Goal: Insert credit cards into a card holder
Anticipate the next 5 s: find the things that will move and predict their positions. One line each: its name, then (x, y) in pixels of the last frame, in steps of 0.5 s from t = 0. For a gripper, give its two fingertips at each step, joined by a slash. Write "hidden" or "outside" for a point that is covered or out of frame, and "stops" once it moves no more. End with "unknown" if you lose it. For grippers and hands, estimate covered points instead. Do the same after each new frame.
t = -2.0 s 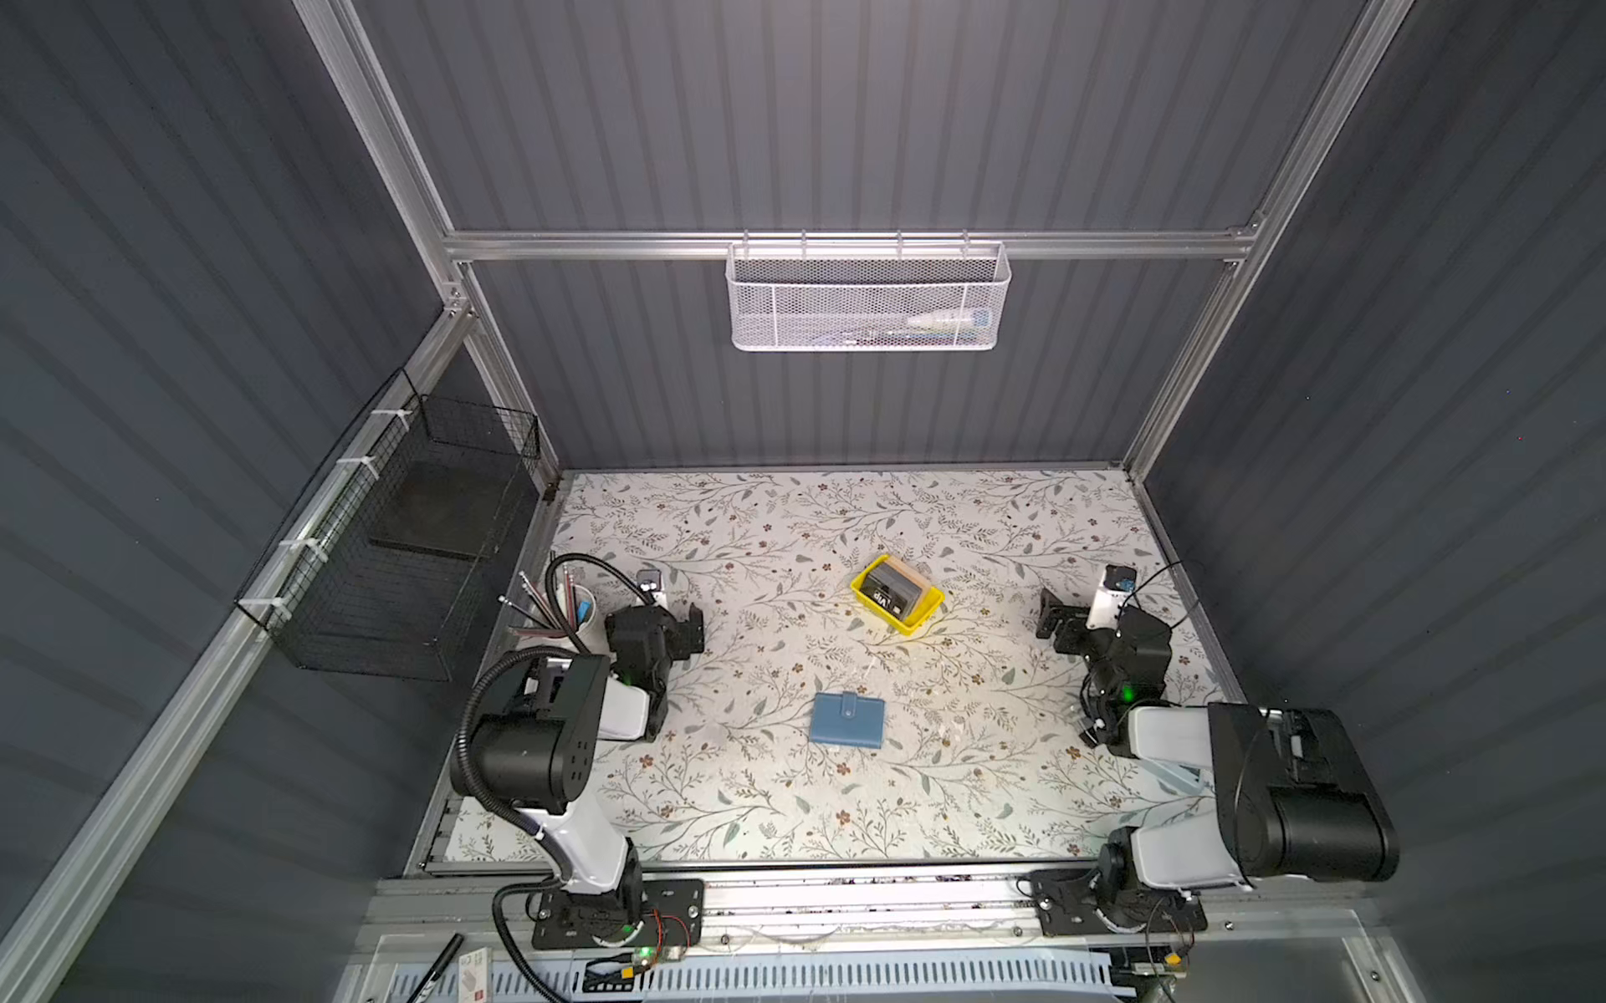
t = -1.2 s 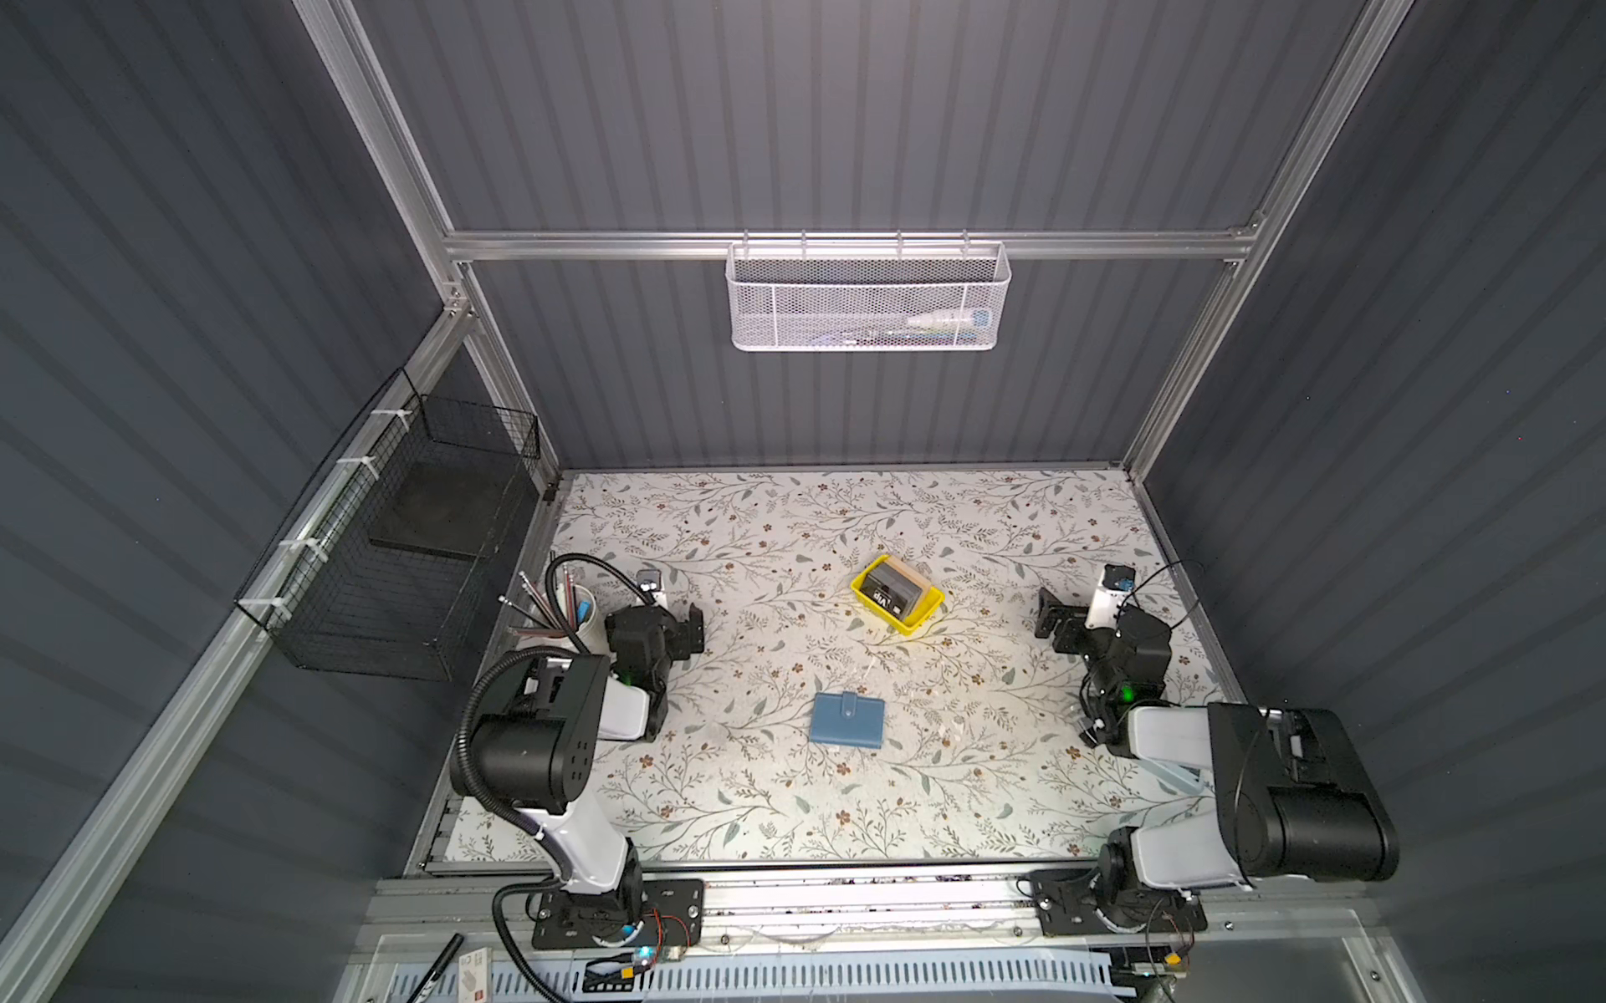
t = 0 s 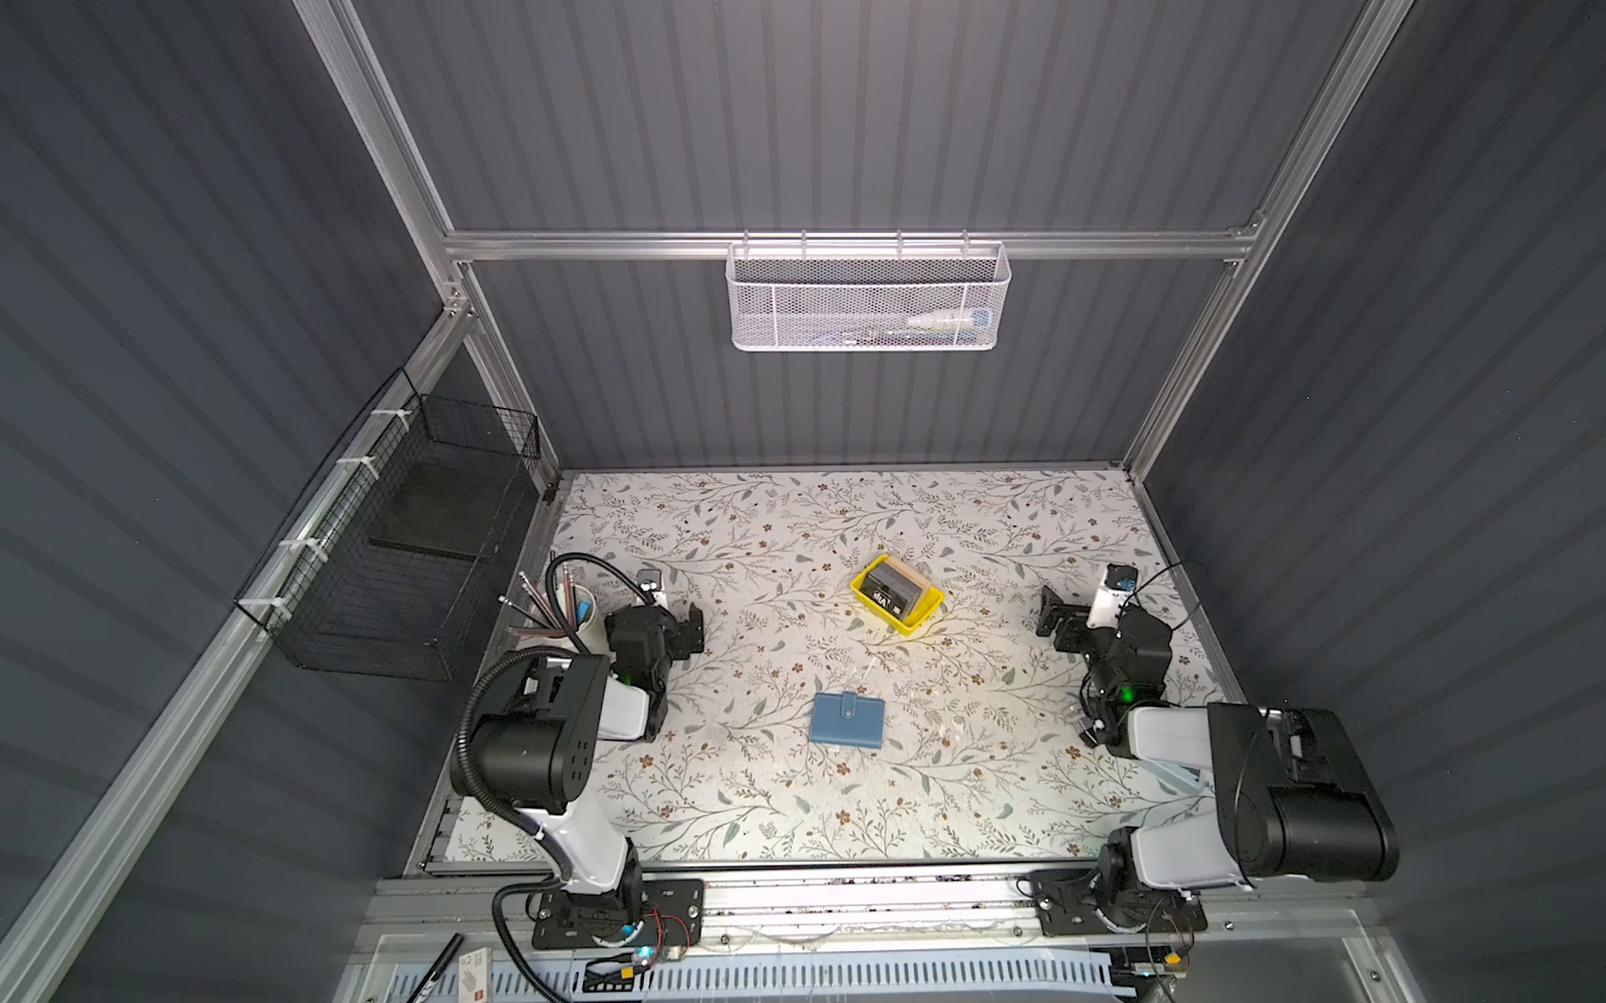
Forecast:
robot's left gripper: (631, 607)/(689, 606) (627, 600)/(686, 599) (644, 565)/(705, 564) (706, 606)/(763, 600) (759, 660)/(810, 656) (785, 703)/(827, 697) (790, 704)/(825, 697) (787, 713)/(821, 705) (792, 726)/(822, 719) (807, 719)/(832, 712) (824, 685)/(847, 680)
robot's right gripper: (1043, 590)/(1101, 594) (1052, 587)/(1113, 592) (1077, 558)/(1138, 573) (1003, 594)/(1056, 600) (919, 677)/(960, 672) (890, 712)/(917, 715) (884, 723)/(903, 728) (881, 725)/(895, 729) (877, 730)/(887, 733) (875, 733)/(880, 735) (867, 739)/(875, 742)

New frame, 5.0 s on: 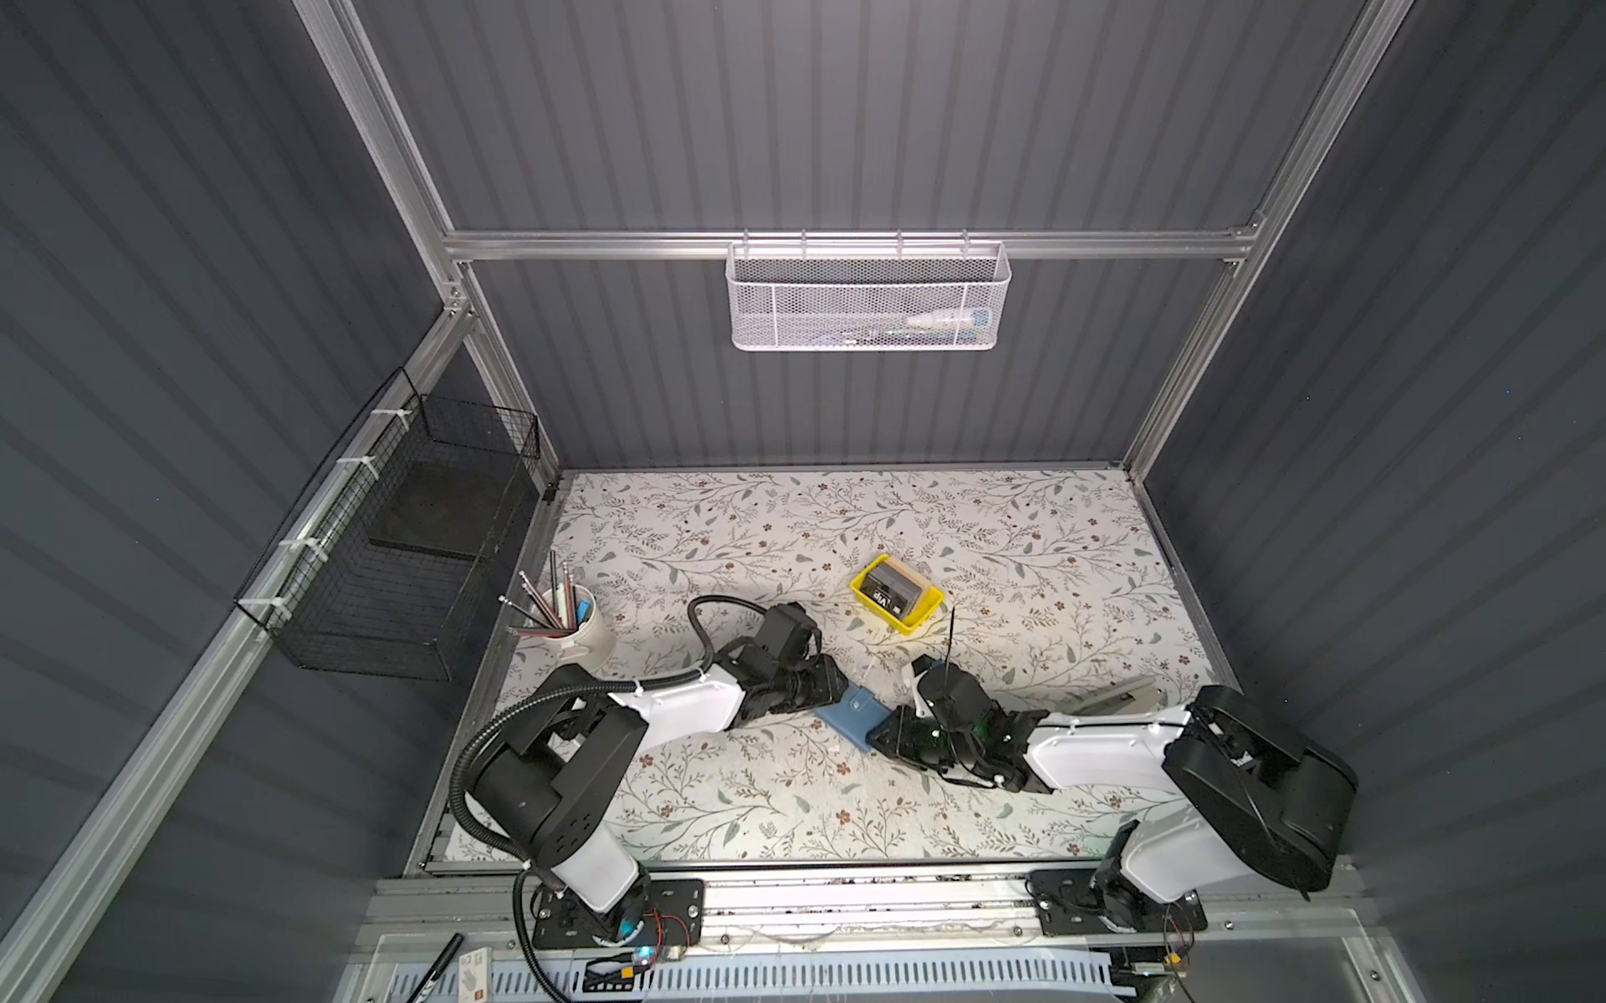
robot's left gripper: (824, 688)/(847, 683) (800, 685)/(830, 679) (792, 738)/(824, 727) (811, 775)/(848, 765) (827, 771)/(864, 759) (817, 733)/(850, 718) (824, 718)/(854, 704) (814, 733)/(843, 719) (825, 730)/(853, 717) (842, 709)/(865, 701) (856, 711)/(869, 705)
robot's right gripper: (867, 739)/(875, 742) (875, 719)/(894, 724) (907, 655)/(924, 671) (907, 639)/(922, 668) (899, 650)/(916, 678) (878, 689)/(897, 705) (872, 712)/(891, 721) (884, 692)/(901, 702) (884, 702)/(898, 710) (872, 714)/(888, 720) (883, 706)/(899, 711)

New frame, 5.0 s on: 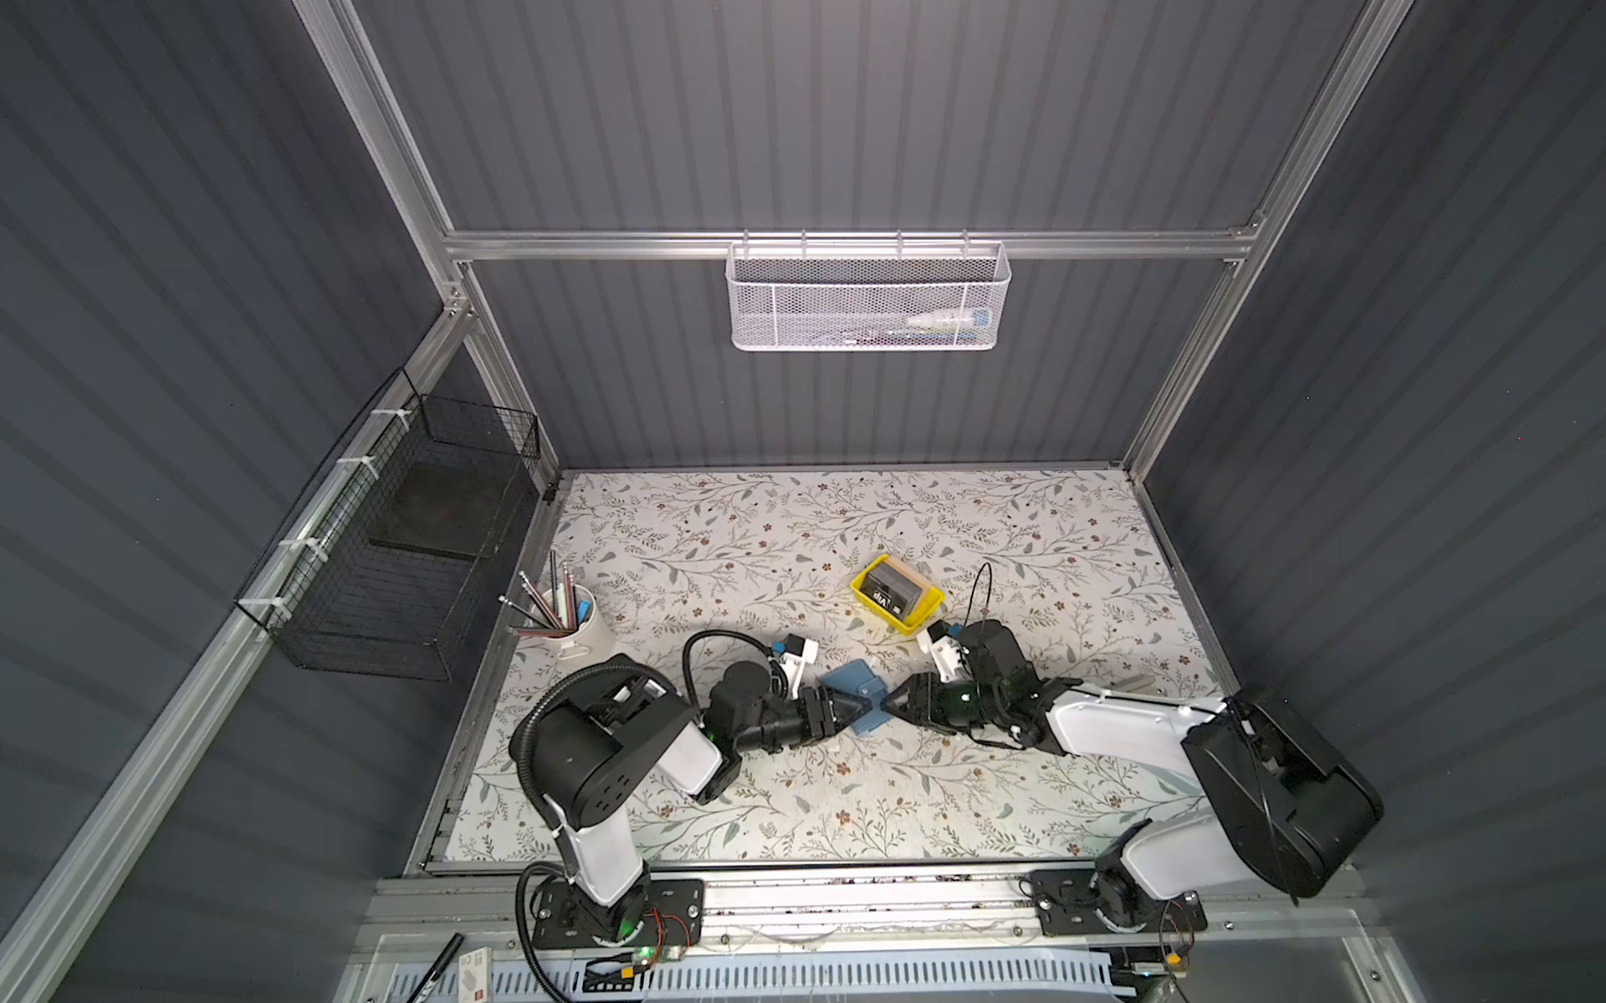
robot's left gripper: (856, 711)/(869, 705) (854, 713)/(870, 704) (842, 704)/(864, 695) (823, 721)/(850, 709) (831, 714)/(856, 703) (834, 711)/(856, 701) (841, 702)/(858, 694) (850, 706)/(863, 700) (858, 709)/(860, 708) stops
robot's right gripper: (883, 706)/(899, 711) (879, 708)/(896, 713) (885, 700)/(903, 704) (881, 697)/(897, 700) (880, 703)/(893, 706) (876, 708)/(889, 710) (876, 709)/(887, 712) (878, 710)/(889, 712) (889, 704)/(902, 706) (894, 680)/(913, 681) (880, 692)/(899, 692)

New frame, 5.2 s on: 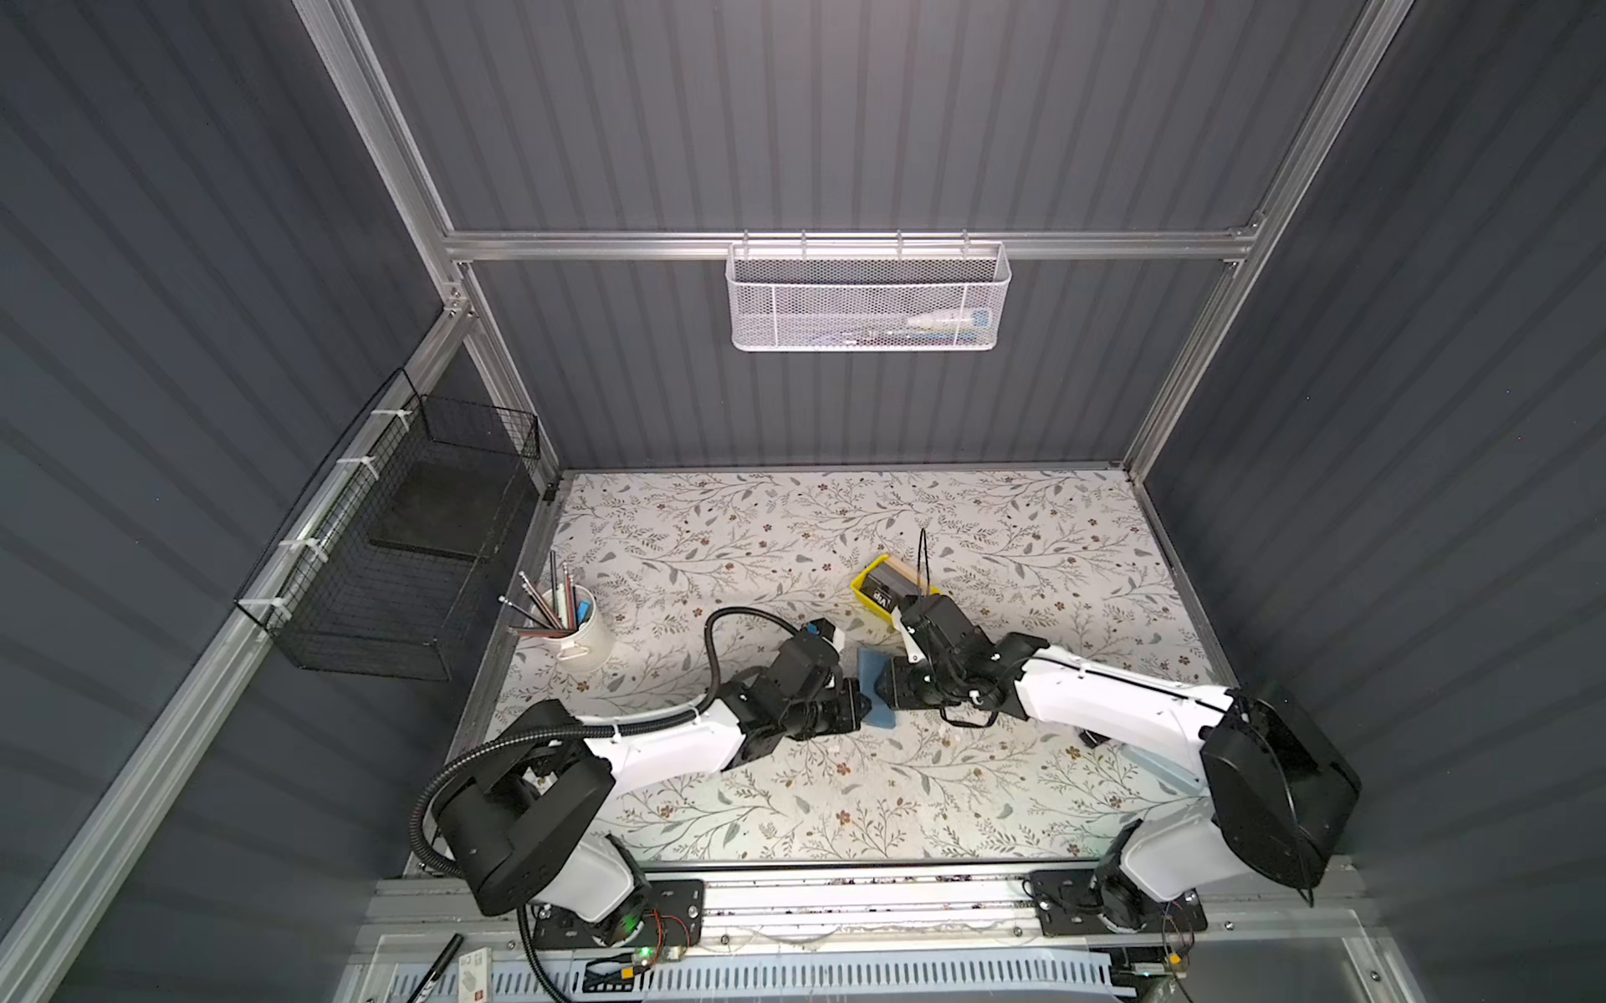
robot's left gripper: (866, 705)/(868, 705) (868, 704)/(871, 704) (869, 707)/(872, 707) (870, 709)/(873, 709) (869, 711)/(872, 711) (867, 712)/(870, 712) (868, 712)/(871, 712) (869, 711)/(872, 711) (864, 710)/(866, 710) (856, 712)/(860, 712) (836, 723)/(854, 720)

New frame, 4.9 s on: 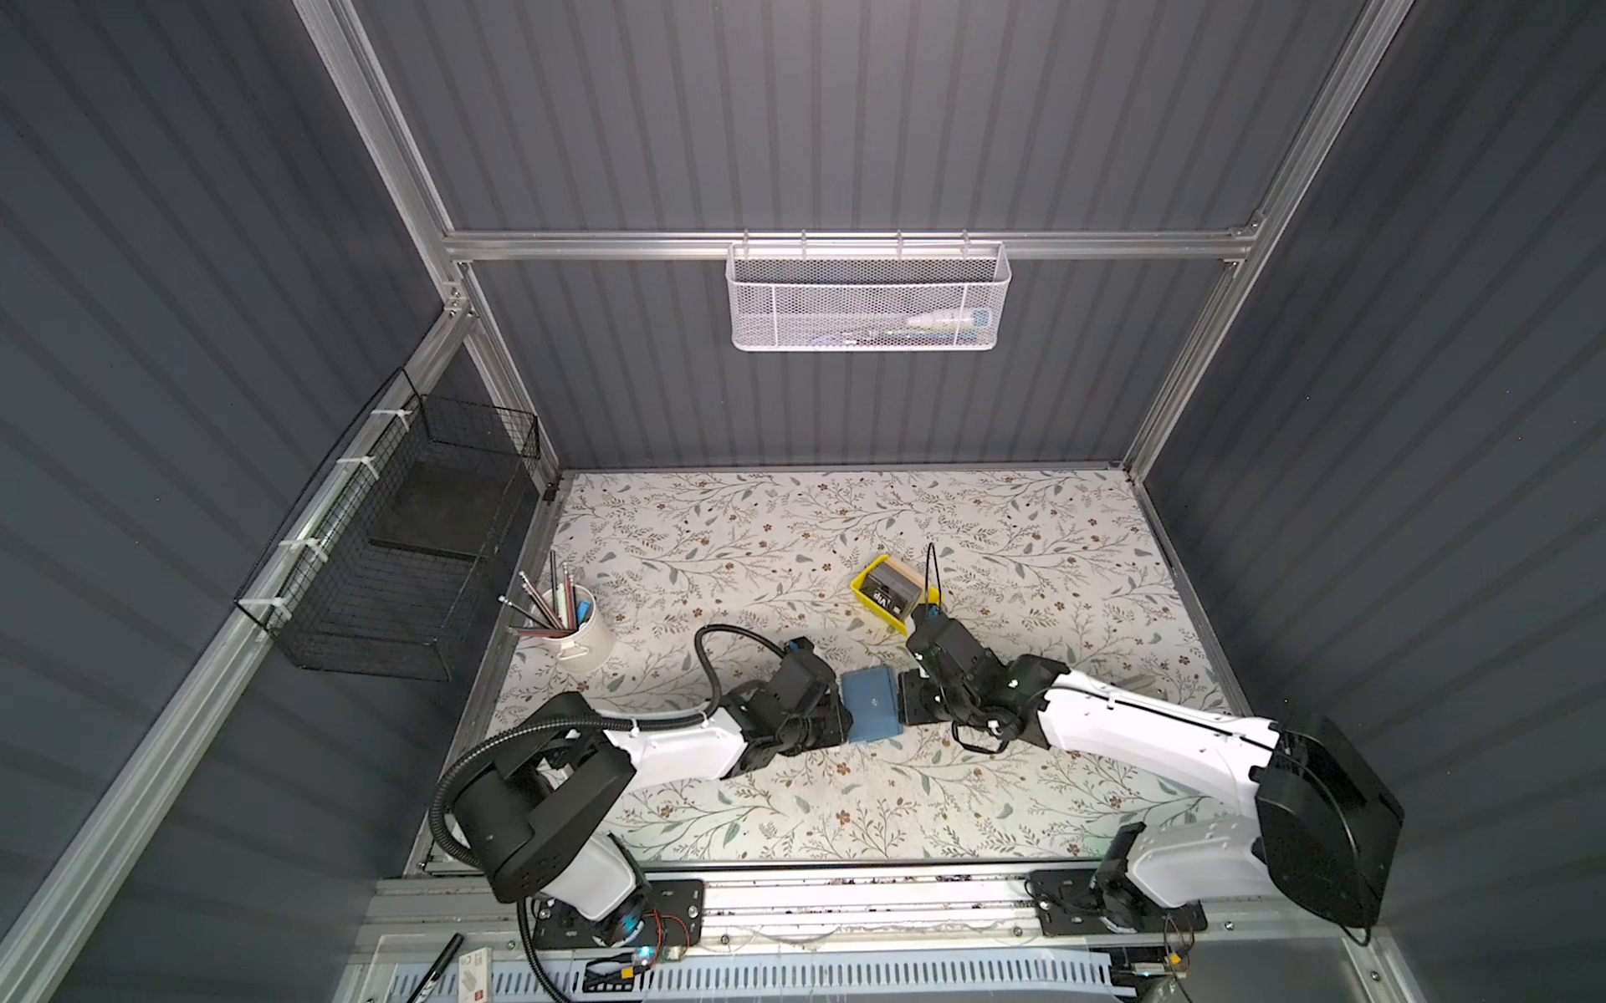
blue card holder: (871, 705) (872, 705) (875, 703) (878, 702) (882, 703) (886, 706) (886, 711) (891, 712) (901, 710) stops
robot's left gripper: (835, 722)/(850, 719) (839, 719)/(870, 713) (843, 718)/(883, 711) (843, 718)/(885, 711) (852, 715)/(893, 711) (859, 710)/(898, 707) (862, 710)/(895, 707) (850, 713)/(882, 708) stops
robot's right gripper: (901, 692)/(901, 692) (902, 695)/(902, 695) (901, 695)/(901, 695) (901, 688)/(901, 688) (901, 686)/(901, 686) (900, 684)/(900, 684) (902, 684)/(902, 684) (913, 687)/(914, 687) (933, 710)/(933, 710) (943, 720)/(943, 720) (944, 724)/(944, 724)

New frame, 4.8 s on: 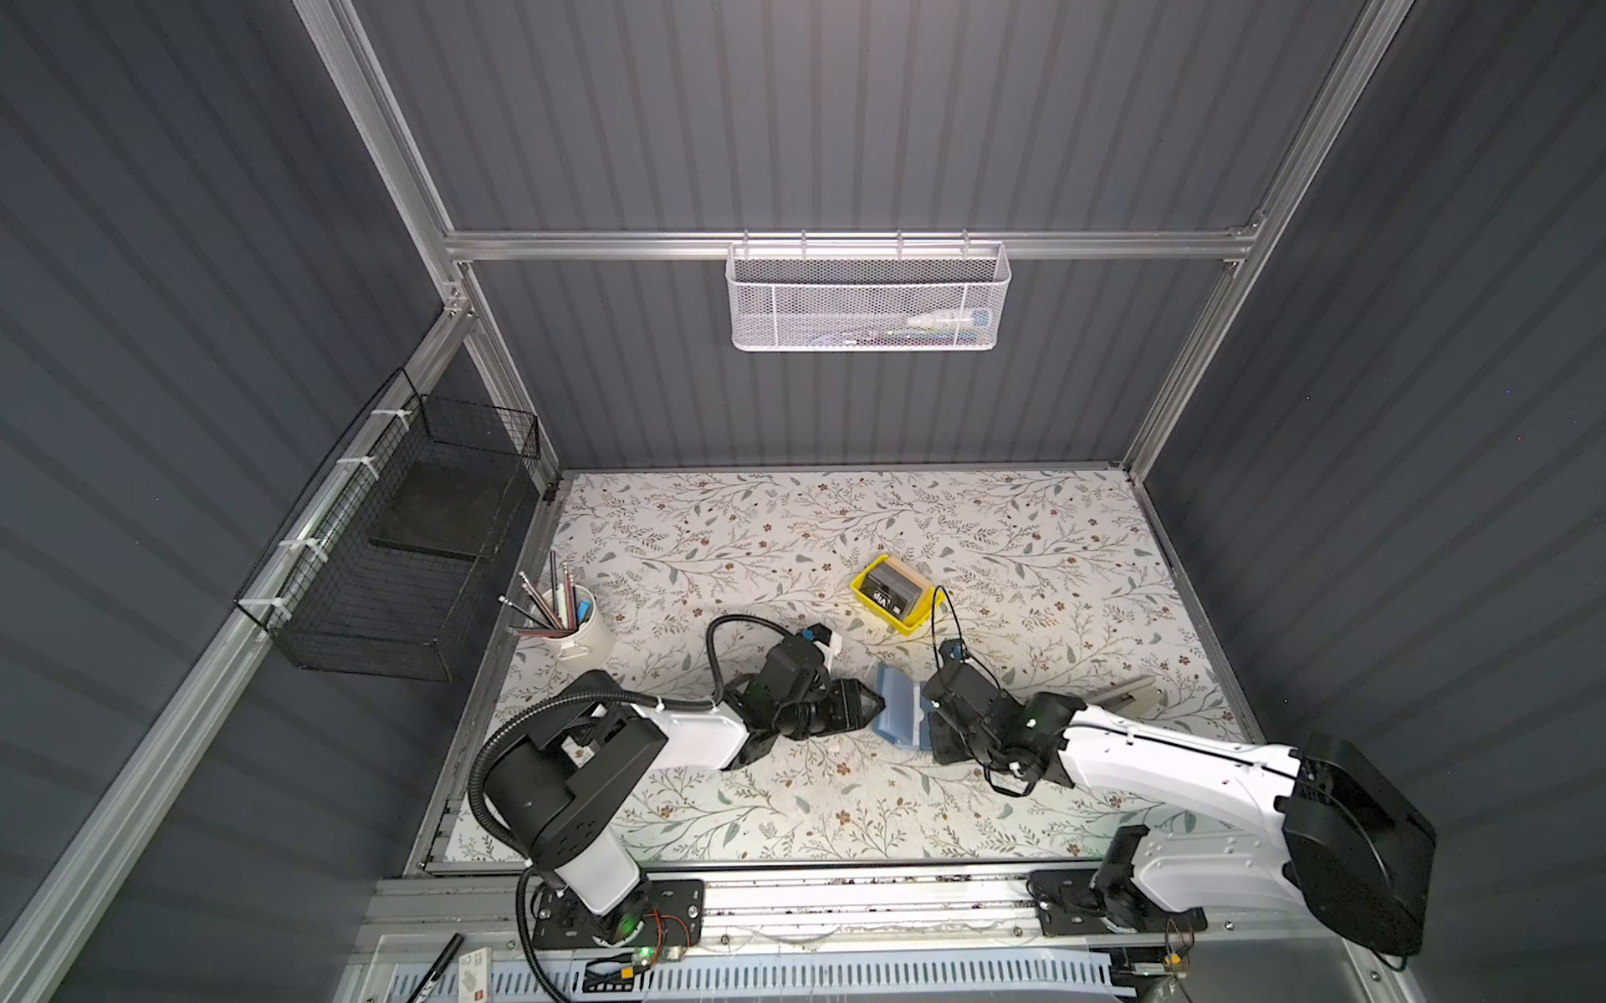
blue card holder: (906, 710) (905, 710) (903, 710) (900, 711) (882, 705) (864, 704) (856, 710) stops
robot's left gripper: (859, 707)/(882, 703) (864, 699)/(885, 694) (868, 696)/(881, 693) (875, 693)/(875, 693) (854, 680)/(855, 680) (838, 686)/(839, 686) (821, 699)/(821, 698) stops
robot's right gripper: (944, 722)/(944, 722) (944, 729)/(944, 729) (943, 730)/(943, 730) (943, 730)/(944, 730) (925, 708)/(948, 705) (907, 692)/(939, 689) (894, 706)/(919, 707) (888, 710)/(907, 709) (891, 715)/(907, 712) (918, 707)/(931, 705) (903, 707)/(921, 703)

